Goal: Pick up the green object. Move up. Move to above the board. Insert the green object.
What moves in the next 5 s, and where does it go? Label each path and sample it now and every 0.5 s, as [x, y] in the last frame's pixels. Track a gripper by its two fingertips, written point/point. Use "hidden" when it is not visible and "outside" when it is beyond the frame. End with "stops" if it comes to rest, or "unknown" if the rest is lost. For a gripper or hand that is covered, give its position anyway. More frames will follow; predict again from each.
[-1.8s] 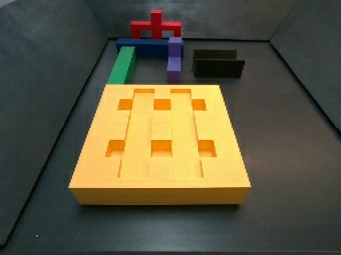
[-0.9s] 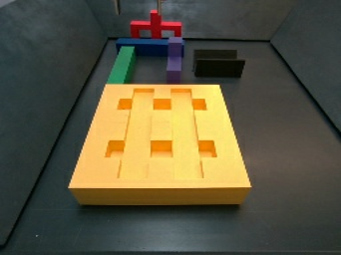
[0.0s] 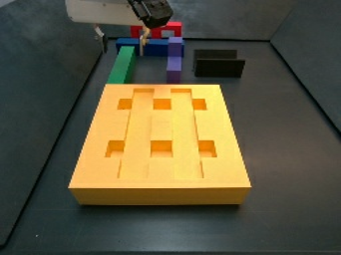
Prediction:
green rectangular block: [122, 70] [122, 70] [121, 71] [120, 70] [122, 68] [124, 64] [120, 52] [111, 18] hidden hidden hidden
robot gripper: [105, 53]/[142, 55] [103, 65]/[138, 68] [108, 72]/[132, 74] [112, 73]/[129, 74] [114, 71]/[131, 73] [115, 69]/[133, 70] [111, 56]/[130, 59] outside outside outside outside

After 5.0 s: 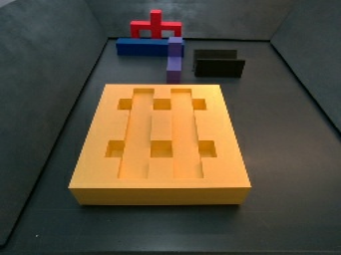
green rectangular block: hidden hidden hidden [166, 41] [180, 76] [193, 111] [171, 123] [148, 122] [130, 121] [129, 128] [137, 129]
robot gripper: outside outside outside [149, 48]/[186, 50] [163, 80]/[197, 81] [177, 112]/[207, 113] [156, 123]/[186, 124] [134, 121]/[164, 122] [117, 119]/[147, 121] [116, 127]/[146, 128] [124, 128]/[153, 128]

